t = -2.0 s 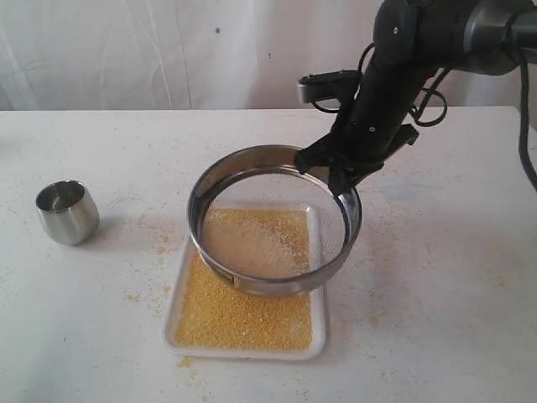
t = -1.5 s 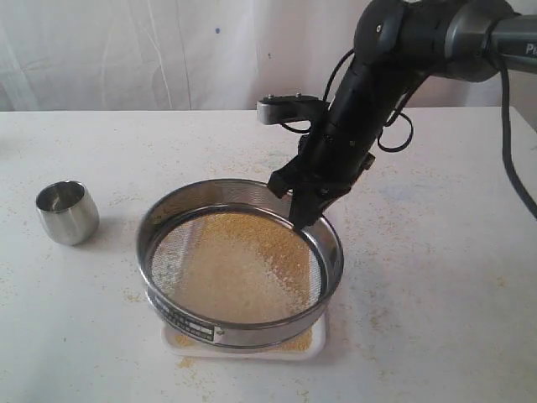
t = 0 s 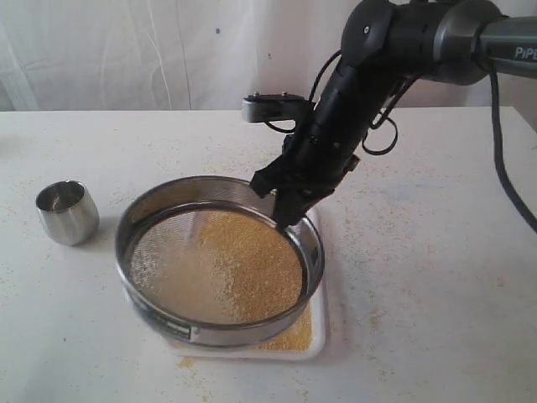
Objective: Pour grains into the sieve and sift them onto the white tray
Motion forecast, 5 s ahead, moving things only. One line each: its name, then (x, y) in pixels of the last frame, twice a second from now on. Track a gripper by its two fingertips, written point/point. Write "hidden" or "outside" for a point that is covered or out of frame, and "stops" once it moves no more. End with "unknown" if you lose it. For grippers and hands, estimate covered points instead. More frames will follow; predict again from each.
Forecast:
round metal sieve: (220, 263) (278, 253) (257, 261) (231, 264) (212, 266) (228, 274) (240, 264) (226, 297) (235, 281) (241, 270) (242, 278)
robot's right gripper: (281, 228)/(283, 227) (330, 214)/(333, 213) (301, 226)/(304, 225) (317, 209)/(319, 208) (279, 223)/(282, 222) (297, 215)/(300, 213) (293, 234)/(295, 233) (282, 240)/(285, 238) (313, 212)/(315, 210) (305, 205)/(308, 203) (291, 223)/(293, 222)

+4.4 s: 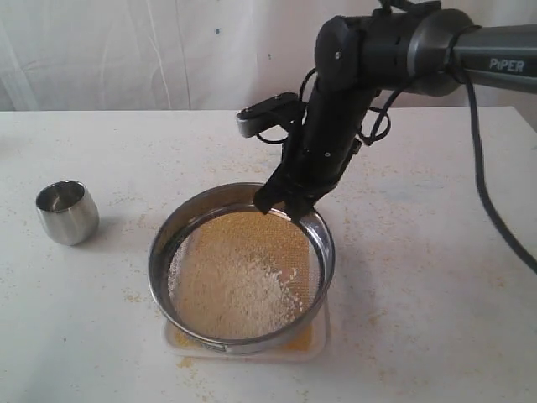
round metal sieve: (242, 268) (241, 276) (247, 284) (253, 280) (243, 280) (235, 281) (227, 282) (227, 266) (230, 247) (236, 233) (253, 241)
robot's right gripper: (295, 213)/(297, 212) (290, 223)/(292, 222) (293, 228)/(295, 226) (299, 222)/(301, 220) (293, 224)/(295, 222) (288, 222)/(291, 221) (272, 223)/(275, 221) (266, 213)/(269, 212) (288, 170)/(290, 169) (293, 189)/(295, 188) (303, 191)/(306, 190)

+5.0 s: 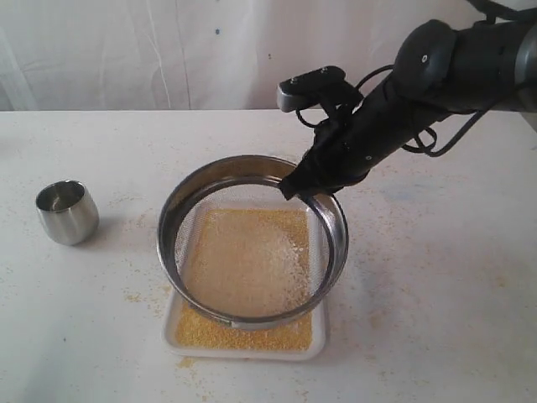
round metal sieve: (253, 242) (247, 236) (241, 233) (239, 249) (238, 266) stops
robot's right gripper: (301, 189)/(303, 187) (291, 190)/(294, 190) (302, 209)/(305, 208) (290, 237)/(315, 230) (363, 168)/(364, 167) (471, 234)/(471, 234) (531, 201)/(531, 201) outside outside outside outside

